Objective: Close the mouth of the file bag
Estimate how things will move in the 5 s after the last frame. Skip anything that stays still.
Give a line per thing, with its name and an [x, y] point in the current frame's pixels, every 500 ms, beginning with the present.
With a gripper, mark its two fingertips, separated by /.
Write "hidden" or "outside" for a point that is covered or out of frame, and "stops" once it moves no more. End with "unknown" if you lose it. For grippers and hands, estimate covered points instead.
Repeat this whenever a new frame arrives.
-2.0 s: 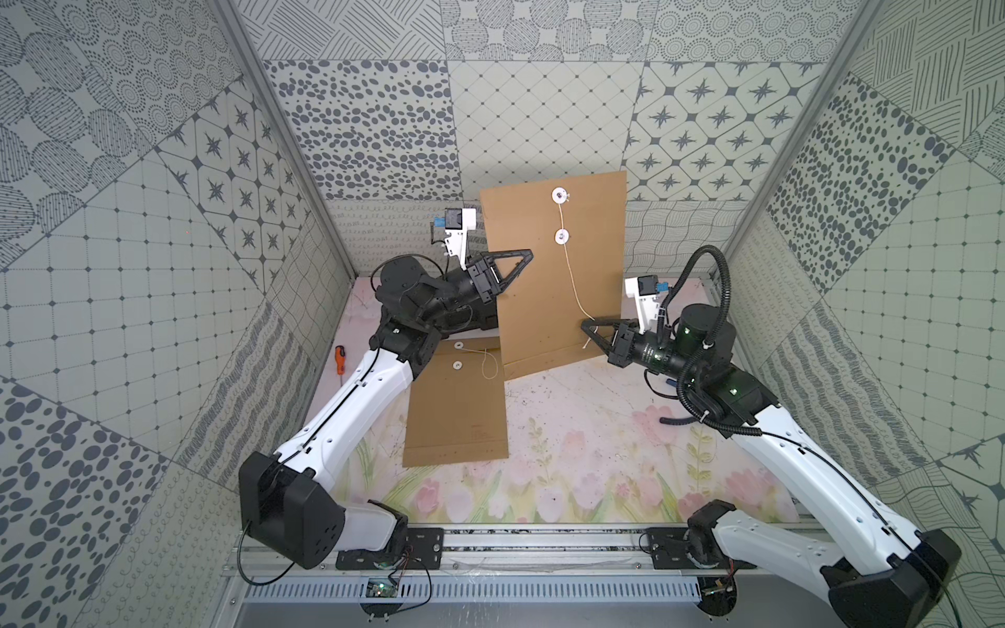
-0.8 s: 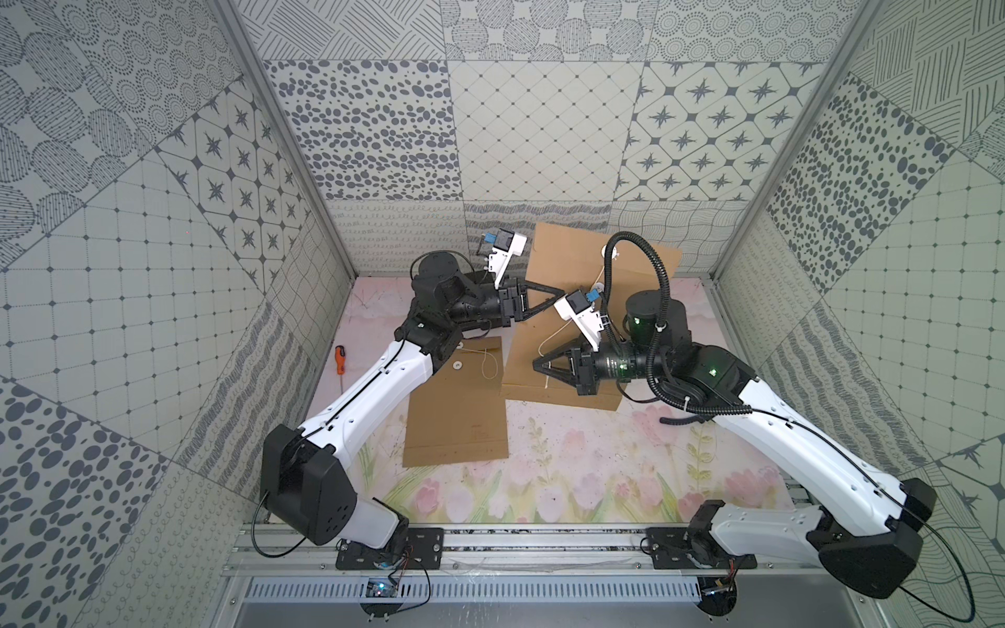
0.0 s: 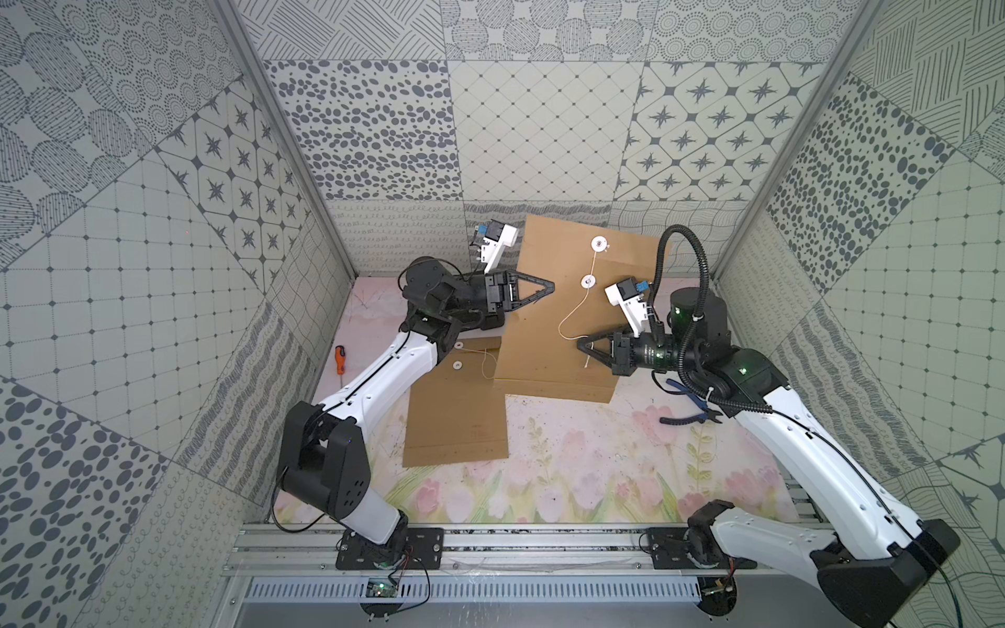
brown paper file bag with string closure: [573, 309] [579, 294] [586, 258] [580, 227] [576, 232] [571, 243] [566, 263] [564, 277] [566, 282] [538, 255] [526, 240]
robot's left gripper: [554, 288]/[554, 288] [555, 268]/[555, 268] [556, 235]/[555, 235] [538, 203]/[538, 203] [541, 218]/[540, 218] [534, 229]/[534, 229] [531, 235]/[528, 235] [528, 238]/[523, 236] [536, 244]/[536, 244] [501, 225]/[501, 225] [491, 209]/[491, 209]
robot's right gripper: [578, 344]/[579, 344] [577, 338]/[586, 333] [623, 286]/[643, 284] [655, 283]/[685, 289] [619, 237]/[635, 241] [619, 237]/[635, 239] [603, 242]/[604, 242] [597, 258]/[597, 258] [599, 259]/[598, 259] [578, 283]/[593, 280] [569, 300]/[589, 291]

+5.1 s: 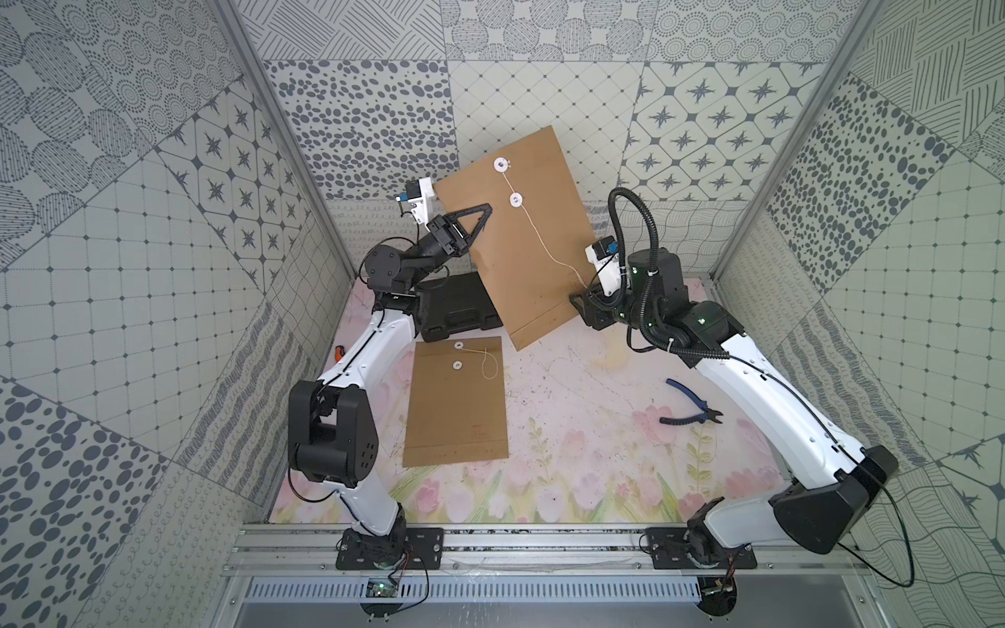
brown paper file bag with string closure: [525, 237] [530, 237] [533, 237] [534, 236] [535, 236] [538, 236] [542, 237] [546, 238] [560, 241] [559, 230] [552, 208]
robot's left gripper: [490, 208]/[490, 208] [502, 208]/[502, 208] [516, 207]/[516, 206] [522, 205]/[522, 205] [530, 207]/[530, 207] [535, 208]/[534, 208] [524, 209]/[523, 209] [519, 207]/[519, 207] [531, 211]/[531, 211] [534, 208]/[534, 208] [518, 184]/[518, 185]
robot's right gripper: [572, 297]/[591, 289] [574, 275]/[589, 269] [569, 276]/[577, 271] [570, 276]/[580, 271] [561, 280]/[567, 277] [562, 276]/[562, 276] [547, 297]/[547, 297] [523, 344]/[524, 344] [580, 257]/[597, 255] [524, 257]/[534, 252] [537, 295]/[548, 282]

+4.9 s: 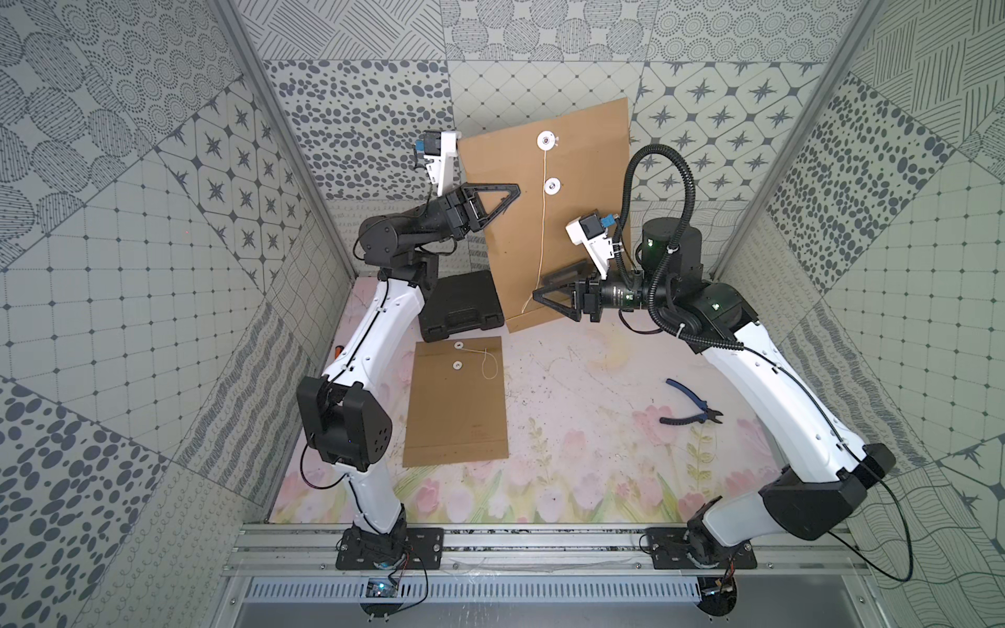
brown paper file bag with string closure: [553, 212] [551, 198] [553, 201] [550, 214] [555, 250] [558, 262] [557, 257] [555, 254] [554, 257] [554, 263] [554, 274]
robot's left gripper: [519, 190]/[519, 190] [525, 183]/[525, 183] [535, 188]/[535, 188] [526, 186]/[526, 186] [531, 216]/[531, 216] [537, 233]/[536, 233] [535, 227]/[535, 227] [534, 228]/[534, 228] [537, 235]/[537, 235] [537, 237]/[537, 238] [538, 248]/[538, 248]
robot's right gripper: [534, 294]/[542, 282] [536, 292]/[550, 282] [535, 270]/[546, 264] [539, 280]/[540, 280] [515, 308]/[516, 308] [507, 331]/[507, 330] [537, 321]/[538, 320] [544, 315]/[545, 315] [558, 307]/[559, 306] [581, 292]/[582, 292] [604, 258]/[605, 258]

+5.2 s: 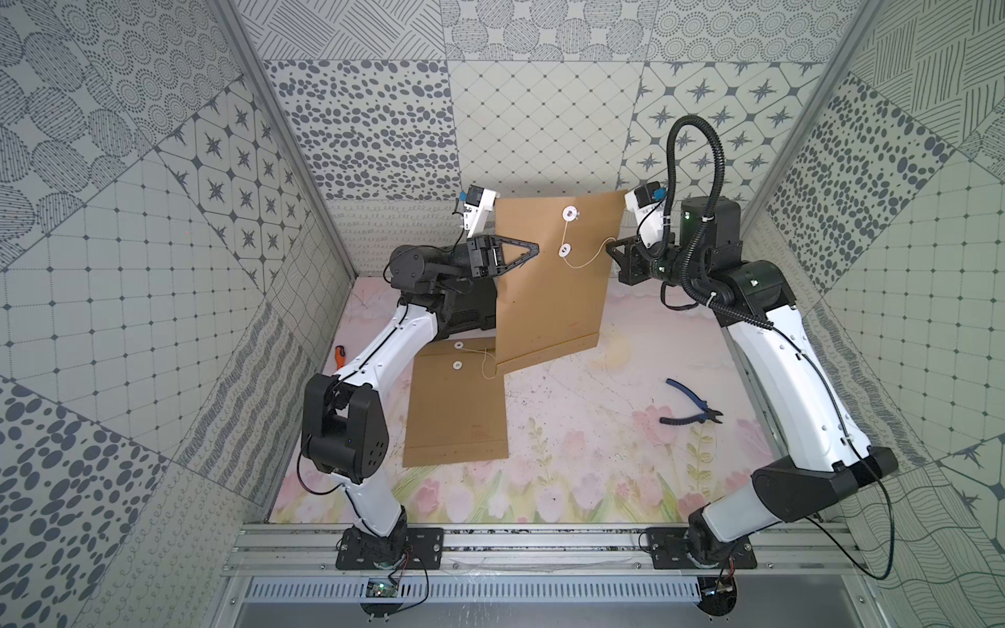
brown paper file bag with string closure: [554, 279] [554, 285] [551, 287] [551, 289] [553, 299] [554, 307] [558, 312] [560, 311] [555, 306] [551, 296] [551, 290]
robot's right gripper: [608, 248]/[609, 247] [612, 230]/[613, 230] [601, 245]/[602, 245] [603, 236]/[603, 236] [601, 219]/[602, 218] [591, 212]/[592, 212] [589, 221]/[590, 221] [612, 210]/[613, 210] [605, 216]/[606, 216] [605, 227]/[606, 227] [611, 226]/[612, 226]

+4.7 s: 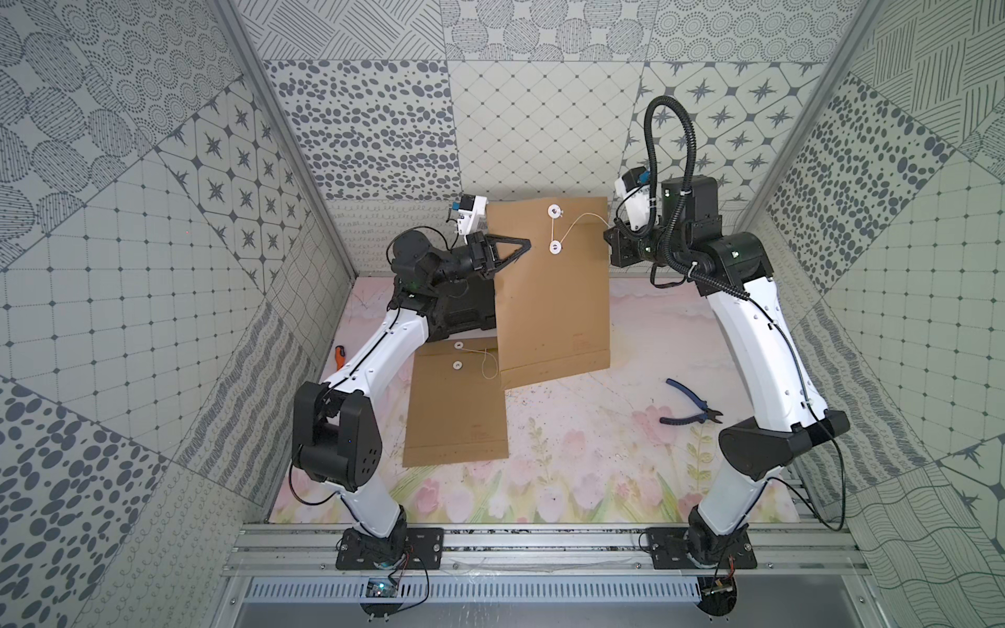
brown paper file bag with string closure: [551, 290] [551, 296] [553, 320] [555, 325] [552, 324] [549, 316] [554, 303] [544, 296] [545, 292] [539, 285] [531, 283]
robot's left gripper: [530, 245]/[530, 245] [531, 250]/[531, 250] [539, 277]/[539, 277] [540, 278]/[540, 278] [538, 283]/[538, 283] [536, 271]/[536, 271] [526, 256]/[526, 256] [521, 248]/[521, 248] [521, 245]/[521, 245] [516, 238]/[516, 238] [514, 238]/[514, 238]
robot's right gripper: [605, 235]/[606, 235] [610, 211]/[611, 210] [572, 221]/[573, 221] [539, 233]/[540, 232] [522, 247]/[523, 246] [504, 279]/[504, 279] [512, 293]/[512, 292] [522, 295]/[523, 294] [533, 294]/[534, 294] [541, 301]/[542, 301] [560, 293]/[561, 293]

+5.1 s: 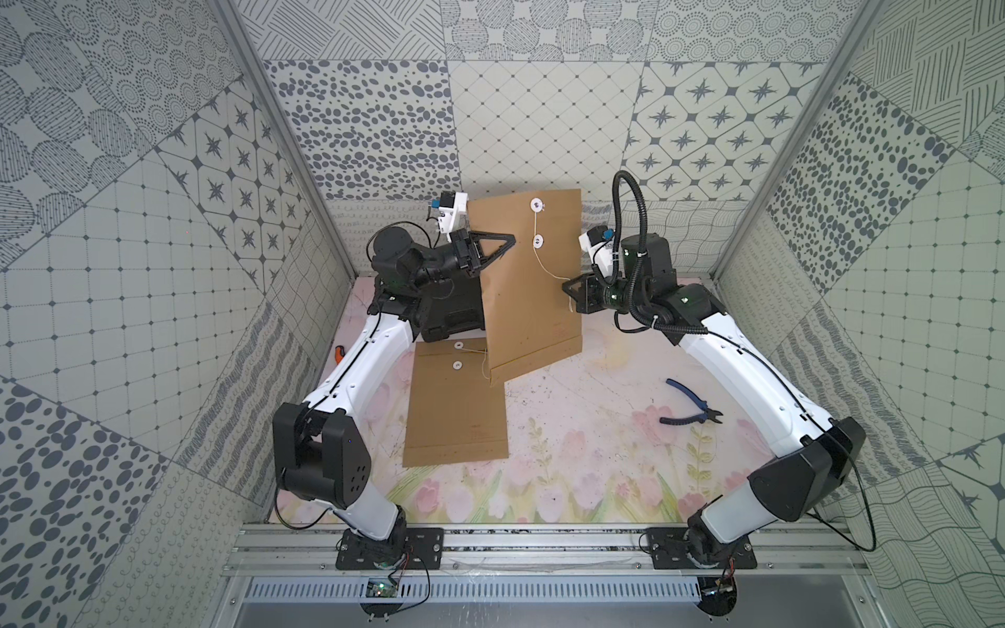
brown paper file bag with string closure: [529, 283] [527, 287] [525, 295] [528, 307] [533, 316] [537, 321] [543, 322] [539, 313] [529, 299] [523, 289] [526, 286]
robot's left gripper: [514, 240]/[514, 240] [516, 246]/[516, 246] [517, 250]/[517, 250] [517, 265]/[517, 265] [519, 271]/[519, 271] [527, 278]/[527, 278] [527, 277]/[528, 277] [519, 270]/[519, 269] [510, 253]/[510, 253] [509, 241]/[509, 241] [510, 238]/[510, 238]
robot's right gripper: [564, 286]/[565, 286] [574, 262]/[575, 262] [576, 252]/[577, 252] [576, 246]/[577, 246] [579, 236]/[580, 236] [549, 234]/[550, 233] [523, 255]/[524, 255] [512, 278]/[513, 278] [524, 289]/[525, 288] [526, 299]/[526, 299] [547, 287]/[548, 286]

